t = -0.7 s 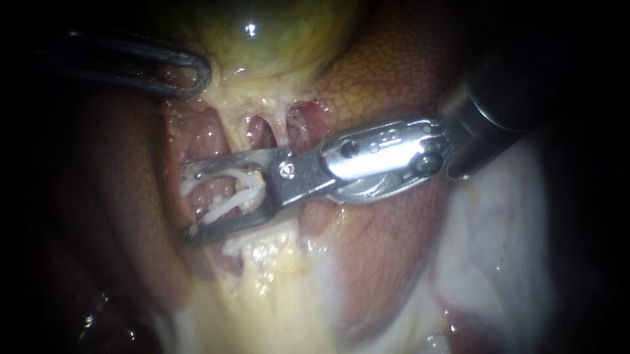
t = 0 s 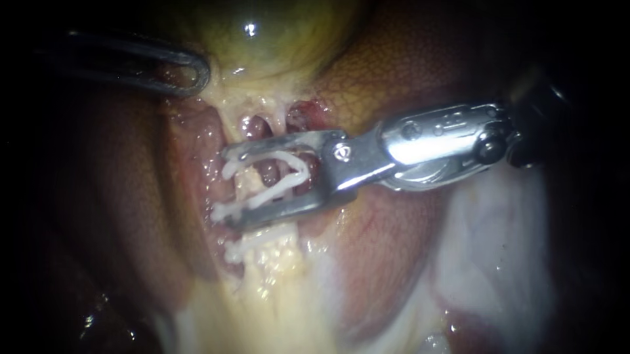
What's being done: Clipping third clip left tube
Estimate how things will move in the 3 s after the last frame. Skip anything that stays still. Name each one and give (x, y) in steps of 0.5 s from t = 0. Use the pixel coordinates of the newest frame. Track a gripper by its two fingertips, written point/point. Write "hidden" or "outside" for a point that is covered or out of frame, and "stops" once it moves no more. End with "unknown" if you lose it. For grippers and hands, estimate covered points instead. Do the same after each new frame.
white surgical clip: (263, 184) (275, 178) (288, 172) (267, 161) (248, 149) (232, 130) (226, 128)
right gripper: (223, 153)/(228, 224) (238, 153)/(243, 217) (252, 153)/(258, 211) (232, 147)/(235, 192) (208, 136)/(217, 179) (189, 119)/(194, 157) (181, 124)/(185, 145)

